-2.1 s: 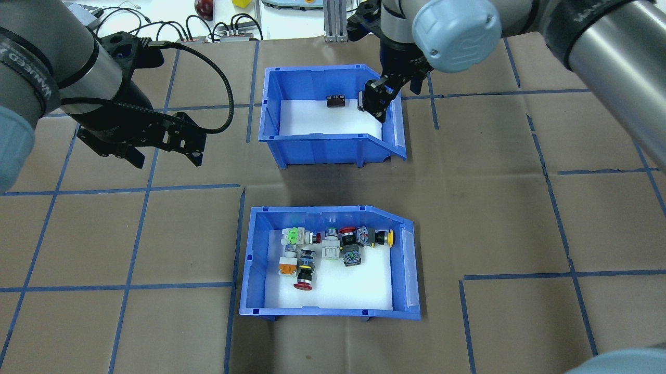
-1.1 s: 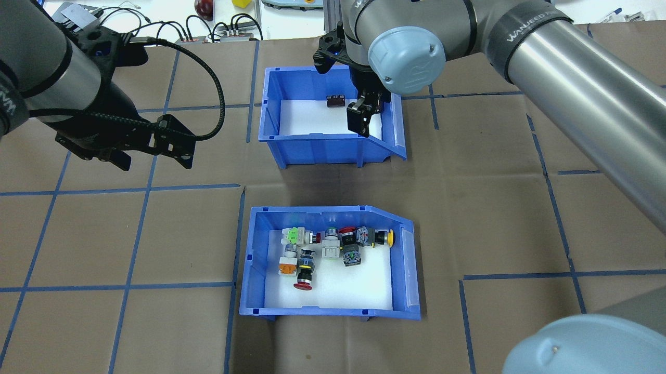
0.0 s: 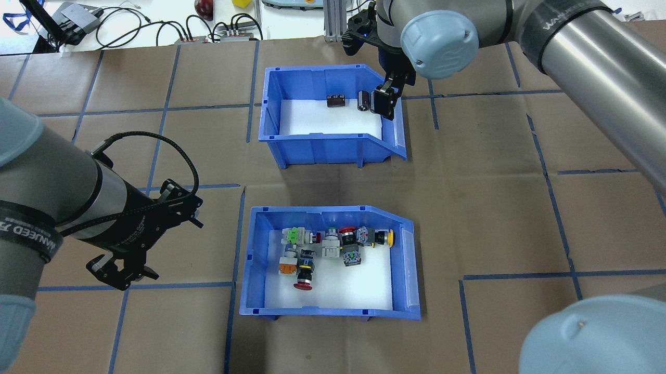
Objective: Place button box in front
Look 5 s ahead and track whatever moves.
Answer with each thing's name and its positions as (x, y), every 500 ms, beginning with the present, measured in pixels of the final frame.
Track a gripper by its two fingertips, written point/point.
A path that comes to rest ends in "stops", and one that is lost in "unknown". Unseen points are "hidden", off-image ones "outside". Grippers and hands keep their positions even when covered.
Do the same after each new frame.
blue bin with black capacitors: (332, 116) (332, 116) (332, 116) (332, 116) (332, 116) (332, 116) (332, 117) (339, 109) (387, 75) (444, 67) (492, 83)
robot's left gripper: (155, 271)/(195, 225) (177, 296)/(201, 241) (200, 312)/(214, 254) (217, 331)/(224, 273) (229, 333)/(232, 277) (249, 329)/(251, 274) (269, 315)/(274, 265) (289, 328)/(293, 279) (300, 334)/(303, 288) (307, 321)/(308, 309) (317, 319)/(317, 319)
robot's right gripper: (388, 116)/(409, 84) (385, 119)/(405, 87) (367, 128)/(383, 93) (331, 146)/(340, 110) (314, 154)/(319, 118) (313, 157)/(316, 136) (317, 147)/(317, 144) (326, 134)/(326, 131) (373, 100)/(373, 97) (440, 87)/(439, 84) (497, 105)/(496, 102)

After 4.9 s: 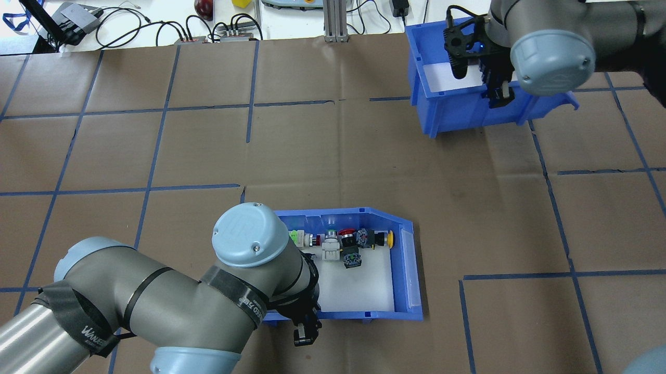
blue bin with black capacitors: (488, 76) (511, 118) (518, 150) (518, 165) (519, 168) (519, 173) (519, 188) (512, 199) (497, 214) (468, 229) (445, 239)
blue bin with push buttons: (332, 265) (328, 260) (310, 209) (322, 126) (334, 106) (337, 110) (334, 115) stops
robot's left gripper: (315, 318)/(315, 318) (311, 307)/(311, 307) (291, 250)/(291, 250) (303, 159)/(303, 159) (319, 135)/(319, 134) (321, 148)/(322, 117) (314, 143)/(319, 108) (295, 139)/(307, 101) (231, 155)/(269, 119) (183, 156)/(242, 139) (158, 165)/(217, 170)
robot's right gripper: (489, 99)/(488, 96) (522, 145)/(521, 142) (533, 182)/(532, 178) (534, 200)/(533, 196) (535, 202)/(534, 198) (534, 208)/(533, 204) (531, 227)/(530, 222) (522, 242)/(521, 238) (502, 259)/(501, 255) (467, 277)/(467, 272) (439, 291)/(439, 286)

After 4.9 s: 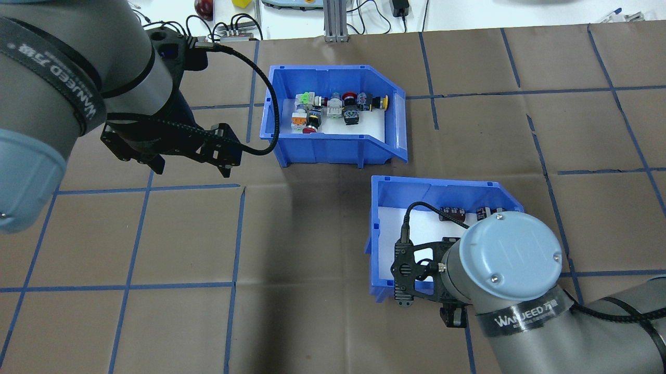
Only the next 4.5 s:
blue bin with black capacitors: (450, 239) (423, 239) (386, 239) (377, 236) stops
robot's left gripper: (163, 167)/(224, 170) (144, 157)/(200, 158) (144, 154)/(199, 154) (141, 151)/(195, 151) (131, 158)/(187, 159) (133, 174)/(189, 173) (133, 181)/(190, 178) stops
robot's right gripper: (443, 290)/(443, 285) (416, 289)/(416, 283) (373, 289)/(373, 284) (362, 286)/(361, 276) (363, 300)/(359, 252) (388, 277)/(391, 226) (422, 241)/(444, 196) (452, 194)/(496, 167) (479, 155)/(535, 145) (473, 138)/(529, 137)

